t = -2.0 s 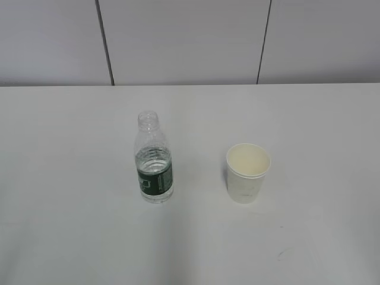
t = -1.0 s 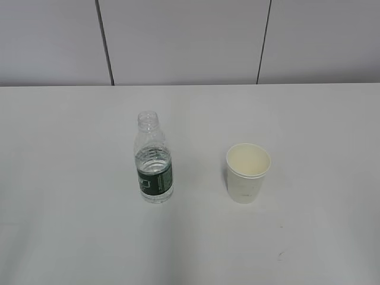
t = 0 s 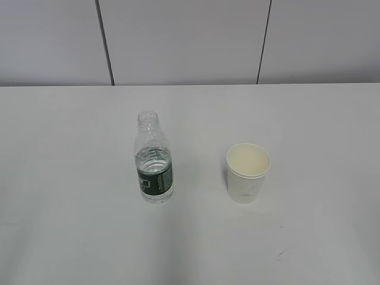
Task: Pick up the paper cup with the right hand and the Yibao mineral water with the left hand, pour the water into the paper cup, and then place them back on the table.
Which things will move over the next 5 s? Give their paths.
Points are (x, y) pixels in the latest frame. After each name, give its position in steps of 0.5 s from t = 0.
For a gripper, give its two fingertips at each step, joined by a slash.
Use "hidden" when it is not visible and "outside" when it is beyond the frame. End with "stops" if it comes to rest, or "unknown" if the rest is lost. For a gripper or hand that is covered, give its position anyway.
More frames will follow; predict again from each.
robot's left gripper: outside outside outside outside outside outside (20, 139)/(50, 145) (60, 164)/(84, 177) (86, 181)/(105, 196) (99, 159)/(122, 179) (128, 158)/(151, 178)
robot's right gripper: outside outside outside outside outside outside (339, 155)/(374, 144) (306, 191)/(334, 179) (280, 202)/(303, 184) (268, 197)/(290, 176) (260, 206)/(279, 184)

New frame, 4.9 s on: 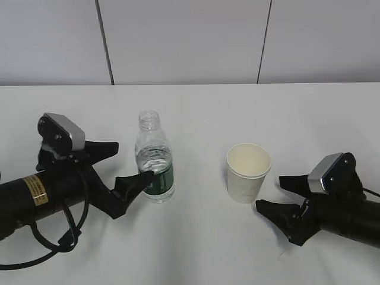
clear water bottle with green label: (154, 159) (154, 158) (153, 157) (152, 156) (152, 156) (152, 156) (151, 152) (151, 142) (151, 132) (148, 123) (145, 122)
white paper cup: (247, 173) (247, 173) (247, 173) (247, 173) (244, 173) (241, 173) (239, 174) (233, 175) (213, 178) (189, 183) (187, 185)
robot's left gripper: (121, 152)/(145, 172) (145, 165)/(166, 185) (152, 166)/(172, 182) (155, 168)/(170, 179) (155, 168)/(170, 179) (155, 168)/(170, 179) (156, 167)/(170, 179) (156, 146)/(170, 158) (152, 131)/(164, 147) (147, 118)/(158, 137) (139, 109)/(149, 129)
robot's right gripper: (261, 205)/(281, 184) (255, 205)/(273, 183) (253, 207)/(271, 184) (249, 200)/(266, 178) (244, 193)/(260, 170) (226, 191)/(243, 170) (226, 190)/(239, 173) (219, 188)/(229, 167) (203, 202)/(207, 179) (177, 205)/(180, 179) (177, 210)/(179, 184)

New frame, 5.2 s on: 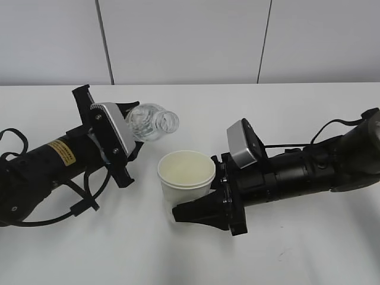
clear water bottle with green label: (145, 123) (147, 127) (148, 130) (148, 131) (149, 133) (149, 133) stops
white paper cup: (186, 186) (188, 190) (190, 195) (192, 198) (192, 199) (193, 204) stops
robot's right gripper: (178, 211)/(180, 185) (182, 214)/(185, 189) (185, 222)/(187, 195) (188, 223)/(191, 197) (188, 227)/(190, 200) (190, 233)/(190, 205) stops

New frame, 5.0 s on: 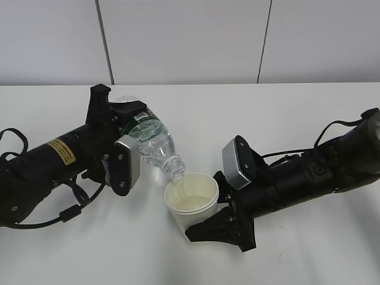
clear water bottle with green label: (149, 136) (149, 136) (149, 136) (149, 136) (149, 136) (148, 132) (140, 114) (130, 101) (130, 109) (131, 118) (135, 129)
white paper cup: (193, 205) (180, 207) (178, 209) (177, 206) (179, 204) (179, 202) (179, 192) (186, 191) (214, 169) (241, 147) (254, 139)
robot's left gripper: (143, 108)/(143, 125) (143, 108)/(144, 125) (143, 109)/(144, 125) (143, 109)/(144, 125) (143, 109)/(144, 125) (142, 108)/(144, 125) (134, 106)/(145, 122) (136, 112)/(149, 121) (136, 121)/(147, 130) (140, 132)/(151, 142) (144, 144)/(154, 154)
robot's right gripper: (190, 233)/(190, 205) (178, 233)/(178, 205) (176, 236)/(178, 207) (175, 231)/(178, 204) (177, 229)/(180, 201) (177, 229)/(180, 201) (177, 220)/(180, 191) (180, 219)/(182, 191) (218, 179)/(222, 158) (229, 161)/(240, 142) (240, 154)/(256, 140)

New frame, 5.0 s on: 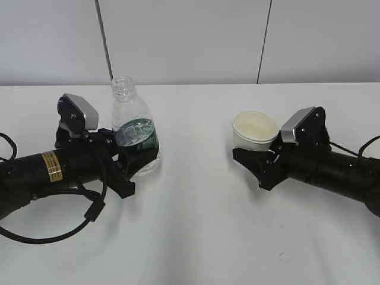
clear water bottle with green label: (134, 128) (142, 146) (164, 161) (161, 160) (158, 163) (157, 163) (157, 165) (155, 166) (153, 164) (151, 162) (151, 162)
white paper cup: (254, 138) (260, 147) (261, 145) (258, 147) (258, 147) stops
robot's left gripper: (143, 141)/(153, 151) (151, 159)/(159, 171) (172, 173)/(179, 187) (168, 171)/(177, 184) (164, 173)/(173, 185) (164, 173)/(173, 186) (164, 171)/(177, 189) (156, 169)/(169, 188) (135, 181)/(147, 197) (113, 182)/(126, 195) (75, 164)/(92, 171)
robot's right gripper: (239, 152)/(255, 138) (247, 158)/(265, 146) (247, 157)/(265, 145) (245, 157)/(263, 145) (244, 157)/(262, 145) (242, 163)/(263, 149) (243, 165)/(264, 151) (250, 177)/(271, 164) (253, 182)/(275, 170) (267, 180)/(291, 172) (290, 167)/(317, 164)

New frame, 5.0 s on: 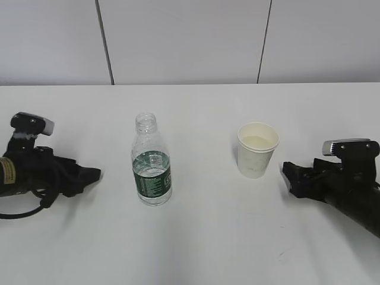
robot's left gripper: (75, 164)/(92, 171) (19, 150)/(43, 153) outside/(3, 149) outside outside outside outside outside outside stops
robot's right gripper: (290, 167)/(317, 164) (302, 155)/(330, 157) (331, 134)/(366, 135) (356, 126)/outside (353, 122)/outside outside outside outside outside outside outside

